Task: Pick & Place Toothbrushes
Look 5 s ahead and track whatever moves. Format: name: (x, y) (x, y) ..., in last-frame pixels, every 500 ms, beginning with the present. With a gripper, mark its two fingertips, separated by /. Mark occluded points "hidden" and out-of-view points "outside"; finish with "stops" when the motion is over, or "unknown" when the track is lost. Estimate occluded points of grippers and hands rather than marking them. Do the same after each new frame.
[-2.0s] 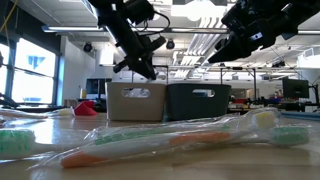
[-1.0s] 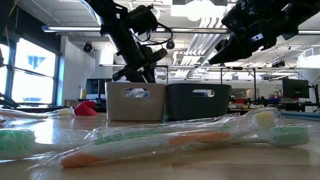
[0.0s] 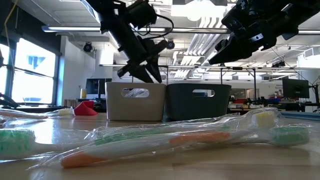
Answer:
robot's left gripper: (153, 86)/(160, 83) (138, 62)/(144, 60) (117, 40)/(122, 38) (100, 39)/(106, 36) (105, 37)/(111, 33) (109, 36)/(115, 30) (89, 57)/(95, 53) (56, 64)/(58, 64) (47, 91)/(48, 93) (60, 98)/(62, 99) (50, 113)/(52, 113)

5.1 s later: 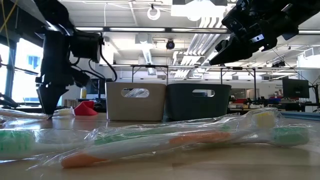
wrapped toothbrush with yellow bristles: (44, 114) (44, 114) (47, 113) (60, 99) (76, 75) (98, 57) (115, 46) (125, 52) (131, 67) (132, 85) (133, 92)
wrapped red and white toothbrush: (18, 114) (18, 114) (19, 113) (21, 107) (26, 102) (39, 110) (46, 114) stops
robot's left gripper: (46, 115)/(48, 116) (46, 118)/(47, 119) (48, 118)/(49, 118) (75, 100)/(75, 100) (92, 68)/(92, 68) (108, 46)/(108, 46) (122, 31)/(122, 31) (129, 42)/(129, 42) (136, 58)/(136, 58) (137, 76)/(137, 76) (137, 84)/(137, 84)

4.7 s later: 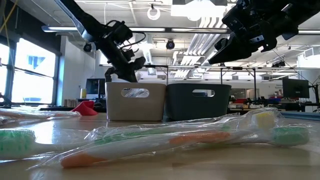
robot's left gripper: (136, 83)/(136, 83) (137, 83)/(138, 83) (135, 84)/(142, 82) (136, 84)/(143, 82) (135, 74)/(141, 72) (133, 47)/(139, 44) (112, 35)/(115, 28) (100, 33)/(100, 24) (99, 34)/(100, 25) (99, 36)/(100, 23) (90, 58)/(94, 43)

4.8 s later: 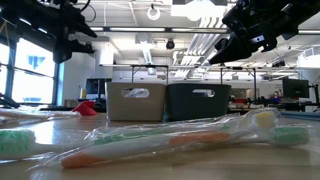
wrapped red and white toothbrush: (46, 114) (46, 114) (46, 114) (46, 114) (46, 114) (46, 114) (46, 114) (46, 114) (42, 115) (42, 114) (54, 100)
robot's left gripper: (94, 51)/(97, 37) (84, 61)/(89, 46) (86, 45)/(91, 28) (55, 71)/(65, 65) (59, 77)/(68, 74) (55, 86)/(65, 86) (55, 92)/(64, 93) (40, 114)/(49, 115) (41, 117)/(49, 118) (45, 118)/(48, 118) (63, 101)/(64, 101)

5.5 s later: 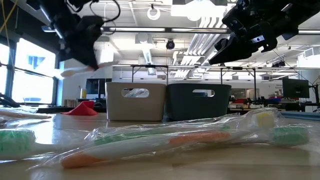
wrapped red and white toothbrush: (87, 69) (123, 39) (130, 44) (136, 56) (138, 69) (139, 80) hidden hidden hidden hidden hidden
robot's left gripper: (95, 70)/(96, 70) (129, 39)/(129, 39) (134, 40)/(135, 39) (138, 55)/(139, 54) (143, 64)/(143, 64) (140, 78)/(141, 78) (129, 87)/(130, 87) (129, 88)/(130, 88) (129, 89)/(136, 88) (134, 87)/(140, 85) (140, 77)/(144, 74)

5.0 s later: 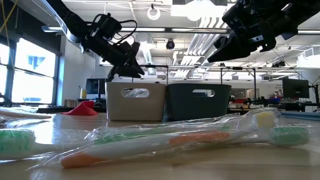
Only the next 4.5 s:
robot's left gripper: (140, 77)/(144, 74) (142, 77)/(145, 74) (145, 76)/(147, 72) (134, 60)/(136, 57) (126, 41)/(127, 33) (122, 37)/(124, 28) (121, 38)/(123, 29) (120, 40)/(122, 31) (129, 21)/(130, 11) (134, 7)/outside

